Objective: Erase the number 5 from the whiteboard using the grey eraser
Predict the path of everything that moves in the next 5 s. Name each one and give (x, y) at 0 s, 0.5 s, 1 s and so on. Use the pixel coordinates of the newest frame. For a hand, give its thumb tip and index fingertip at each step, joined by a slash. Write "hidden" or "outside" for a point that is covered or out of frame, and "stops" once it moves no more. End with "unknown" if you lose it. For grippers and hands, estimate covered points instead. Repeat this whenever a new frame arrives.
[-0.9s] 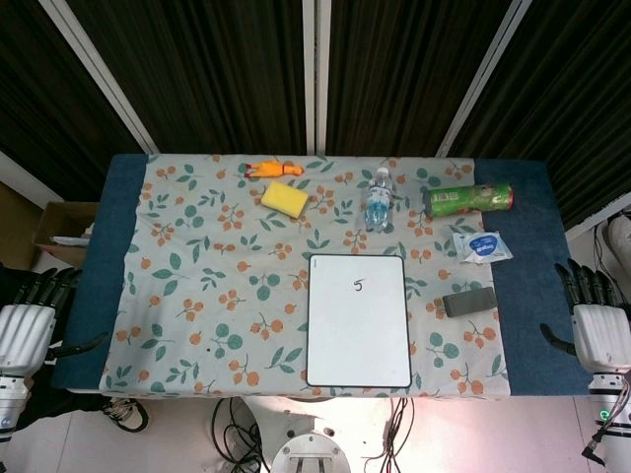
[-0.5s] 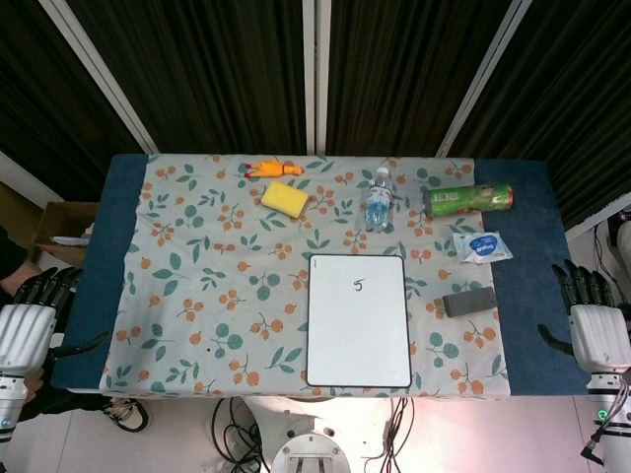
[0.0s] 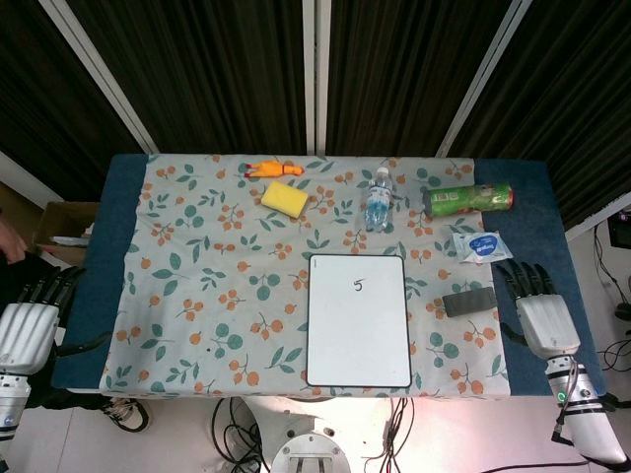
grey eraser: (469, 302) (469, 302) (469, 302) (470, 301) (469, 296) (415, 286) (370, 289) (362, 282) (358, 267) (363, 279) (381, 284)
left robot hand: (111, 333)/(86, 268) (111, 334)/(85, 269) (110, 335)/(84, 271) (110, 335)/(84, 272) (110, 335)/(85, 272) (110, 334)/(83, 271) (104, 334)/(79, 272) (102, 334)/(77, 271) (98, 334)/(74, 273) (102, 335)/(76, 274) (108, 334)/(82, 272)
right robot hand: (501, 323)/(496, 265) (473, 320)/(460, 267) (459, 316)/(446, 275) (457, 314)/(449, 284) (456, 308)/(450, 281) (405, 301)/(394, 273) (360, 304)/(345, 275) (353, 298)/(337, 269) (349, 282)/(332, 252) (354, 294)/(338, 265) (370, 299)/(356, 270)

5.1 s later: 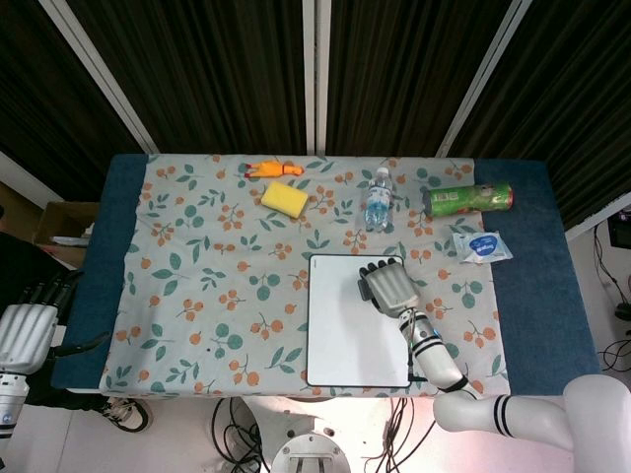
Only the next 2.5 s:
grey eraser: (385, 285) (375, 269) (378, 282) (422, 298) (466, 304) (467, 309)
right robot hand: (374, 300)/(360, 270) (364, 285)/(352, 254) (367, 298)/(355, 269) (410, 313)/(400, 283) (456, 319)/(446, 277) (462, 328)/(448, 268)

